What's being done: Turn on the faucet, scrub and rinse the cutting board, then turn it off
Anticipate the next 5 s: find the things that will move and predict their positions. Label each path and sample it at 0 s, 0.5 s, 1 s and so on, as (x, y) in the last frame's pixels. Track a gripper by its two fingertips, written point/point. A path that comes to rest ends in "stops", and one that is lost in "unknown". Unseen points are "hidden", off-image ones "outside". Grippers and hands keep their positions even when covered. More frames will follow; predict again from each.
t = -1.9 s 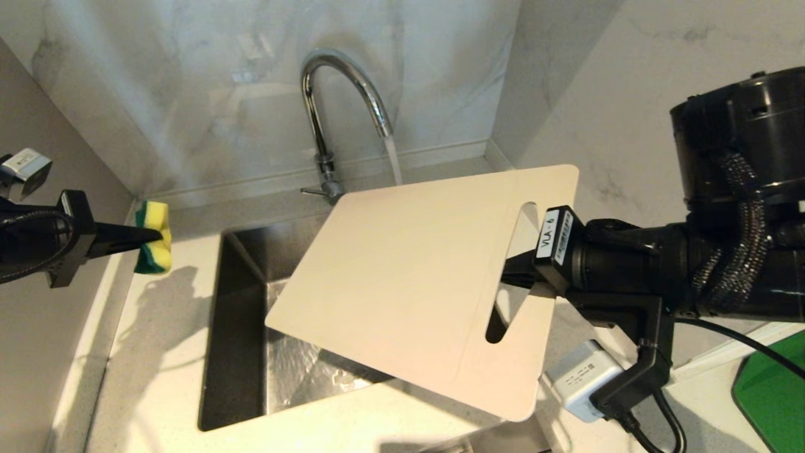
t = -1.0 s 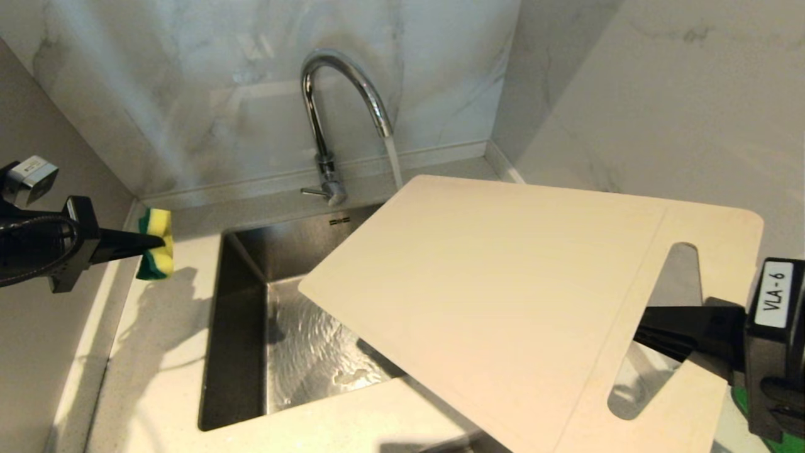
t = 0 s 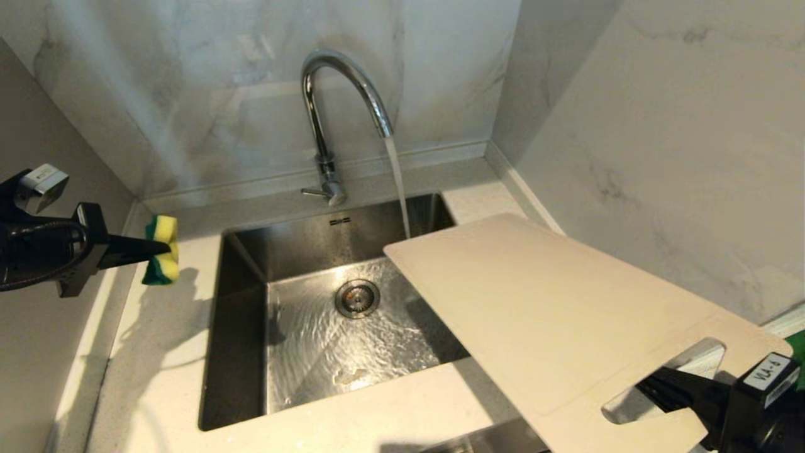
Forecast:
cream cutting board: (577, 330) (563, 360) (561, 366) (553, 365) (535, 366) (518, 366) (507, 365) (500, 366) (501, 376) stops
yellow and green sponge: (161, 249) (169, 252) (175, 256) (182, 258) (190, 254) (199, 249) (209, 252) (216, 254) (219, 254) stops
robot's left gripper: (161, 254)/(162, 253) (168, 257)/(169, 256) (176, 261)/(177, 261) (178, 264)/(179, 263) (184, 254)/(184, 254) (198, 252)/(198, 252) (208, 258)/(208, 258) (215, 258)/(216, 258) (217, 257)/(217, 256) stops
robot's right gripper: (634, 371)/(635, 363) (622, 412)/(621, 404) (618, 425)/(617, 416) (607, 429)/(606, 420) (577, 452)/(574, 440) outside outside outside outside outside outside

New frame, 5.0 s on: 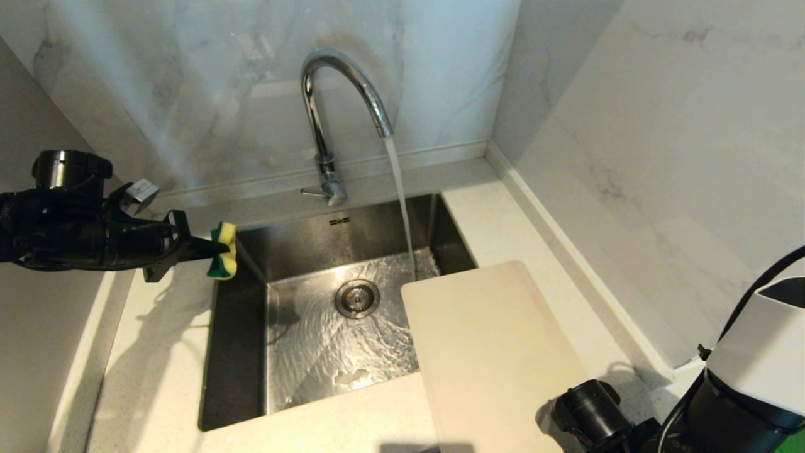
yellow and green sponge: (223, 250) (213, 245) (203, 239) (195, 234) stops
robot's left gripper: (221, 253)/(221, 252) (222, 250)/(222, 250) (211, 246)/(211, 245) (191, 237)/(192, 237) stops
robot's right gripper: outside outside outside outside outside (498, 326)/(498, 325) (513, 145)/(514, 144) (611, 109)/(612, 109) (647, 99)/(649, 99) (699, 106)/(700, 105) (782, 178)/(784, 178)

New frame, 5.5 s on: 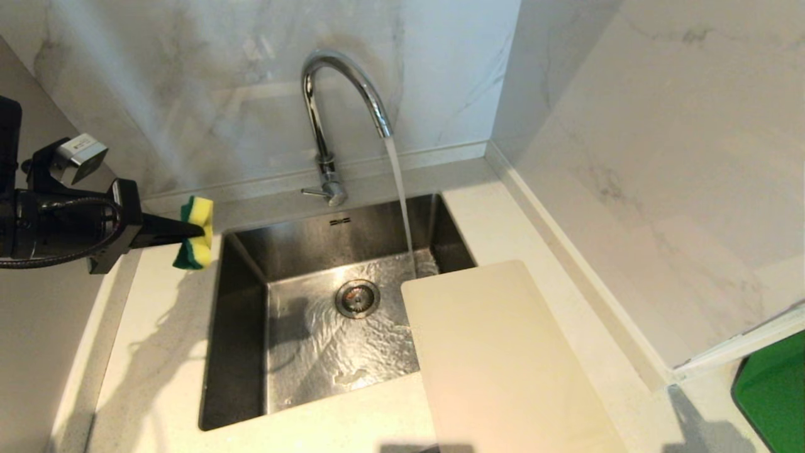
yellow and green sponge: (195, 232) (196, 234) (199, 236) (200, 238) (202, 240) (204, 244) (201, 255) (177, 291) (153, 333) (154, 354) (155, 359)
robot's left gripper: (196, 237)/(196, 236) (197, 238)/(197, 237) (200, 240)/(200, 239) (202, 242)/(202, 241) (202, 245)/(203, 244) (205, 249)/(205, 248) (205, 253)/(206, 253) (178, 294)/(179, 293) (150, 338)/(151, 338) (154, 357)/(155, 357) (145, 367)/(161, 362)

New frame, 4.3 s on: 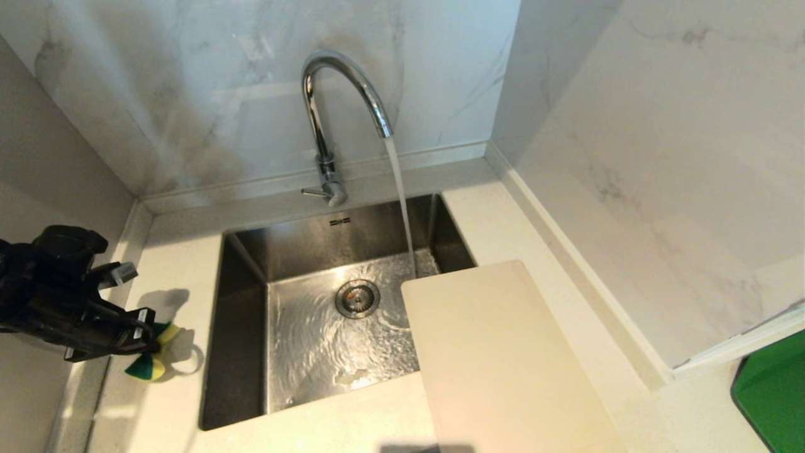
robot's left gripper: (153, 351)/(154, 351) (154, 362)/(155, 361) (128, 363)/(166, 353) (156, 301)/(191, 282) (226, 200)/(226, 199) (272, 177)/(272, 176) (313, 198)/(313, 198) (330, 208)/(330, 207) (340, 199)/(341, 199) (340, 196)/(340, 196) (330, 189)/(331, 189)

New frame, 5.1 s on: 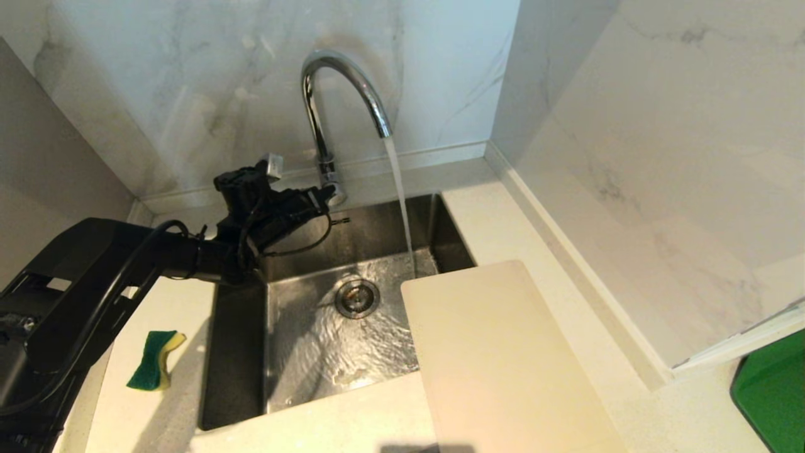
robot's left gripper: (329, 189)/(329, 188) (313, 181)/(313, 181) (309, 179)/(310, 179) (318, 188)/(318, 188) (322, 215)/(322, 215) (228, 201)/(228, 201) (136, 118)/(137, 118) outside outside outside outside

